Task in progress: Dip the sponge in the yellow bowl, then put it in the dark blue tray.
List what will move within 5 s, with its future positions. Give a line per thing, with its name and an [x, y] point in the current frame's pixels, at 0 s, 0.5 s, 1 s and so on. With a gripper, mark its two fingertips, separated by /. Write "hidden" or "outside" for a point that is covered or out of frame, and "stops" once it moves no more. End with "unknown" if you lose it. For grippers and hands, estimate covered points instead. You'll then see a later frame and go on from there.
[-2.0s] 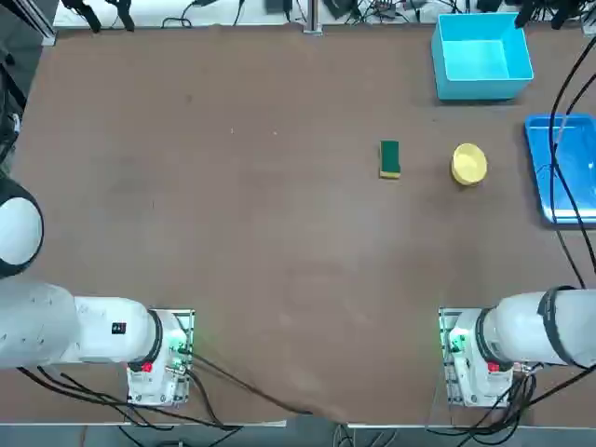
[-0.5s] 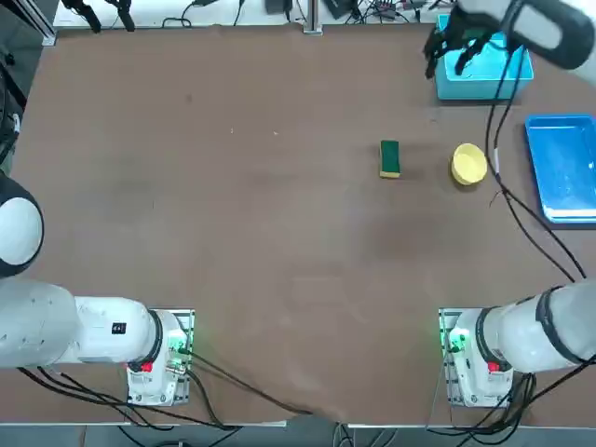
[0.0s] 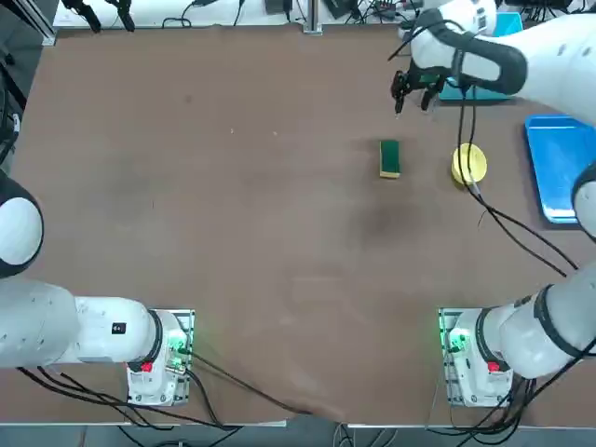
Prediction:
right gripper: [398, 112]/[424, 109] [386, 129]/[410, 125] [380, 143]/[403, 141] [380, 155]/[402, 153] [380, 159]/[402, 157] [379, 161]/[401, 159] [378, 163]/[400, 160] [379, 165]/[400, 162] [381, 165]/[398, 163] [385, 161]/[396, 159] [388, 156]/[399, 154]

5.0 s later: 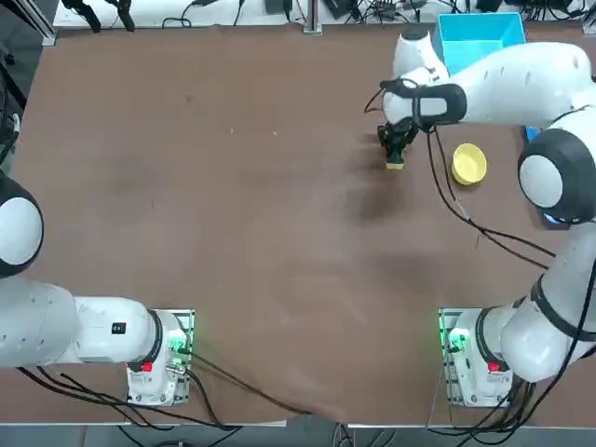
green and yellow sponge: [395, 150] [413, 136] [455, 140] [482, 157] [478, 165] [475, 169] [474, 166] [475, 163] stops
right gripper: [388, 156]/[399, 154] [407, 141]/[418, 140] [448, 145]/[459, 146] [473, 162]/[482, 163] [470, 170]/[480, 170] [468, 173]/[477, 174] [468, 171]/[477, 172] [468, 169]/[477, 170] stops

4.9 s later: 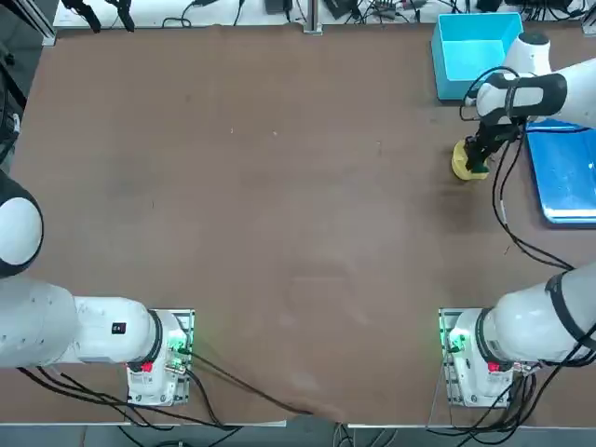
green and yellow sponge: [477, 160] [476, 163] [474, 164] [473, 164] [476, 160] [479, 154] [484, 145] [521, 138] [559, 142] [581, 157] [586, 162]
right gripper: [469, 166]/[479, 167] [468, 169]/[477, 170] [467, 170]/[476, 171] [466, 170]/[475, 171] [468, 167]/[477, 167] [471, 162]/[480, 160] [477, 154]/[486, 152] [513, 144]/[522, 142] [549, 148]/[559, 147] [572, 162]/[583, 163] [579, 167]/[588, 169]

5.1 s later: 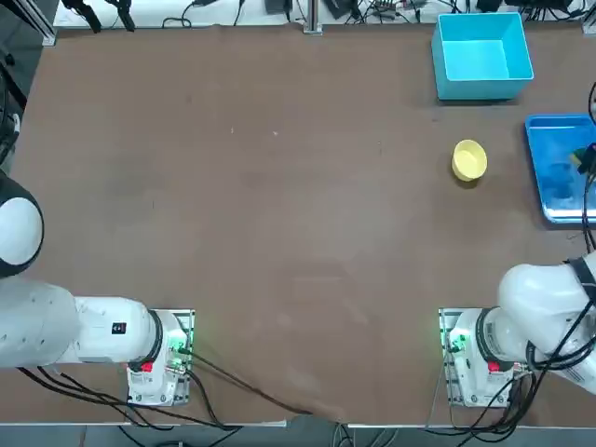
green and yellow sponge: [588, 163] [581, 169] [577, 172] stops
right gripper: [580, 169]/[590, 170] [574, 172]/[583, 174] [568, 172]/[579, 181] [575, 165]/[594, 180] outside outside outside outside [515, 12]/[555, 9] [490, 20]/[525, 17] [494, 29]/[528, 23]

